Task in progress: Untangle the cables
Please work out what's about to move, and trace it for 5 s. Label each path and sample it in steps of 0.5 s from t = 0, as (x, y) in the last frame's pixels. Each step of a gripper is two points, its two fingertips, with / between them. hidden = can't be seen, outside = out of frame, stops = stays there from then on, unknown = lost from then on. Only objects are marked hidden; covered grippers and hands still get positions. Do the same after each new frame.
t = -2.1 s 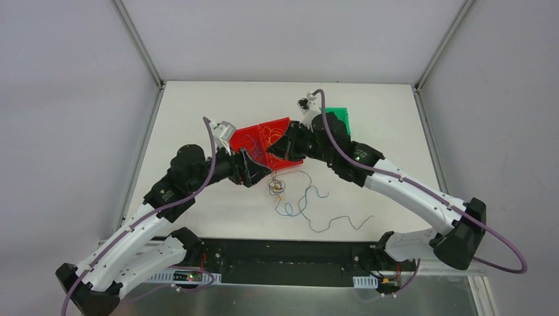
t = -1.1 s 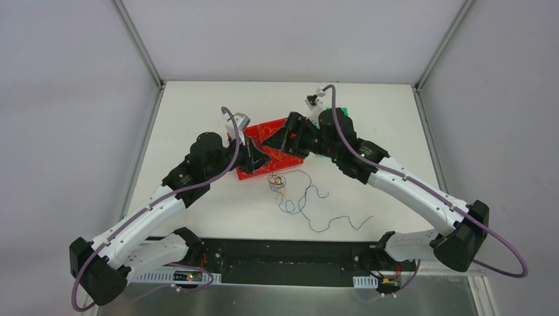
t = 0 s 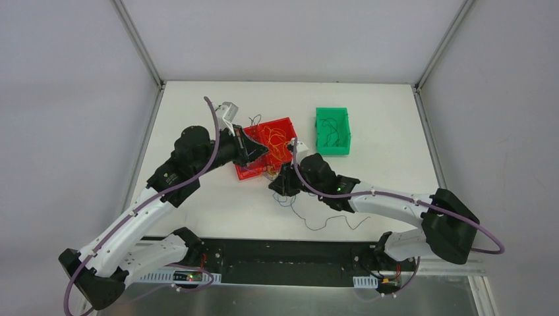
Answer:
blue cable: (288, 190) (311, 182) (350, 182) (345, 191) stops
yellow cable: (273, 173) (308, 171) (363, 172) (350, 184) (344, 184) stops
thin black cable: (261, 144) (232, 137) (199, 129) (215, 135) (270, 130) (313, 109) (326, 115) (332, 132) stops
robot's left gripper: (268, 147)/(268, 147) (226, 133)/(226, 133) (196, 135)/(196, 135) (212, 138)/(212, 138) (266, 127)/(266, 127) (316, 108)/(317, 108) (338, 103)/(338, 103) (334, 143)/(334, 143) (331, 142)/(337, 144) (332, 119)/(341, 122) (309, 143)/(322, 150)
robot's right gripper: (269, 185)/(272, 184) (308, 182)/(308, 182) (367, 184)/(367, 184) (342, 177)/(360, 185) (346, 174)/(364, 182) (364, 173)/(383, 183) (368, 173)/(386, 183) (372, 171)/(390, 181) (374, 172)/(391, 183) (374, 172)/(391, 183) (356, 185)/(372, 194)

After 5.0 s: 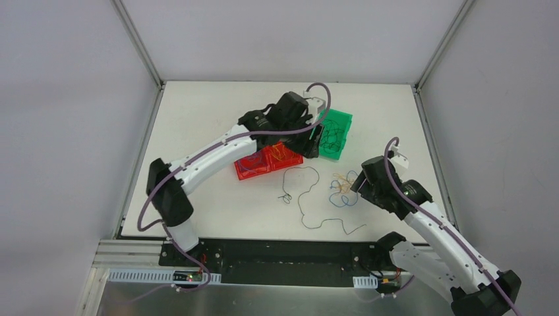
blue cable: (346, 189) (346, 189) (346, 189) (346, 190) (346, 191) (344, 187) (327, 177) (308, 174) (306, 181) (283, 185) (255, 187)
yellow cable: (344, 184) (344, 184) (344, 184) (344, 185) (344, 186) (339, 180) (329, 159) (318, 143) (322, 135) (334, 125) (323, 137)
robot's left gripper: (305, 146)/(318, 153) (261, 152)/(278, 161) (245, 161)/(263, 169) (260, 167)/(275, 174) (264, 173)/(279, 179) (264, 173)/(278, 180) (271, 169)/(286, 177) (288, 157)/(302, 173) (303, 158)/(303, 158) (266, 171)/(266, 171) (230, 179)/(230, 179)
robot's right gripper: (356, 185)/(371, 195) (351, 185)/(364, 193) (344, 184)/(344, 184) (342, 170)/(356, 178) (344, 181)/(356, 186) (350, 178)/(350, 178) (337, 156)/(337, 156) (327, 143)/(327, 143) (324, 138)/(324, 138) (366, 115)/(366, 115) (336, 134)/(336, 134)

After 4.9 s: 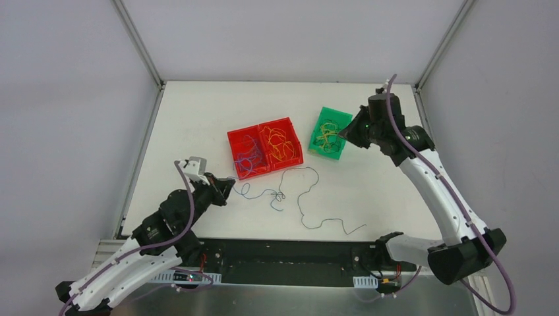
blue cable: (256, 187) (248, 185) (246, 181) (246, 174) (250, 160) (255, 144) (259, 149) (260, 154) (260, 157) (255, 157) (254, 157)
yellow cable: (328, 137) (289, 136) (280, 137) (282, 138) (284, 140) (285, 143) (287, 144) (287, 144) (287, 144) (281, 142) (279, 141)
robot's left gripper: (233, 179)/(233, 179) (224, 182)/(224, 182) (223, 179)/(223, 179) (227, 162)/(227, 162) (232, 152)/(232, 152) (243, 127)/(243, 127) (252, 125)/(252, 125) (255, 150)/(255, 150) (249, 151)/(257, 154) (236, 143)/(248, 145) (237, 130)/(261, 133)
robot's right gripper: (340, 134)/(340, 134) (303, 125)/(303, 125) (294, 137)/(294, 137) (283, 156)/(300, 160) (292, 168)/(310, 170) (297, 183)/(316, 184) (300, 183)/(319, 184) (301, 185)/(321, 186) (305, 188)/(323, 189) (288, 206)/(306, 203) (281, 210)/(301, 206)

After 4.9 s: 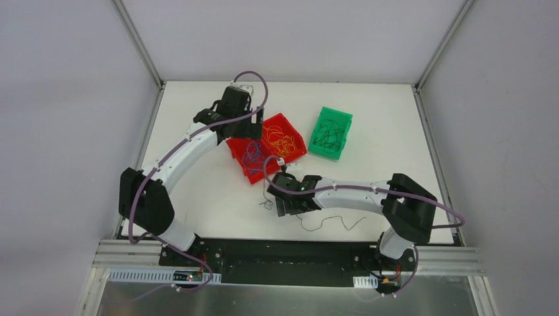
long black cable: (302, 202) (302, 204) (303, 207) (303, 209) (315, 206) (320, 159) (329, 118) (337, 116) (332, 132) (332, 138) (331, 143)
robot's left gripper: (237, 131)/(260, 134) (229, 126)/(255, 129) (220, 132)/(246, 136) (205, 136)/(233, 141) (204, 142)/(232, 147) (202, 149)/(230, 155) stops
robot's right gripper: (283, 211)/(302, 207) (273, 201)/(296, 203) (257, 198)/(280, 201) (284, 202)/(289, 202) (298, 190)/(298, 190) (318, 145)/(318, 145) (328, 89)/(328, 89) (340, 108)/(340, 108) (328, 133)/(328, 133) (334, 141)/(334, 141) (329, 131)/(337, 131)

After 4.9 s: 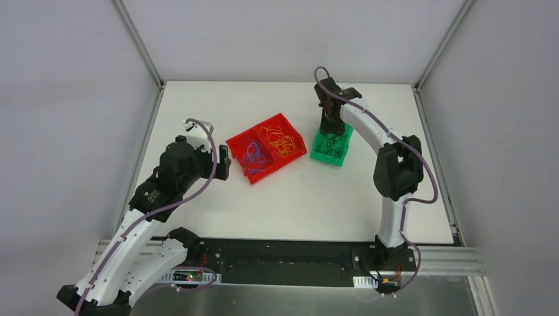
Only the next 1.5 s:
robot's left gripper: (203, 152)/(230, 159) (202, 153)/(230, 159) (208, 154)/(234, 161) (175, 143)/(205, 139)
robot's right gripper: (329, 135)/(336, 136) (333, 111)/(353, 115) (336, 130)/(360, 136) (375, 126)/(402, 132)

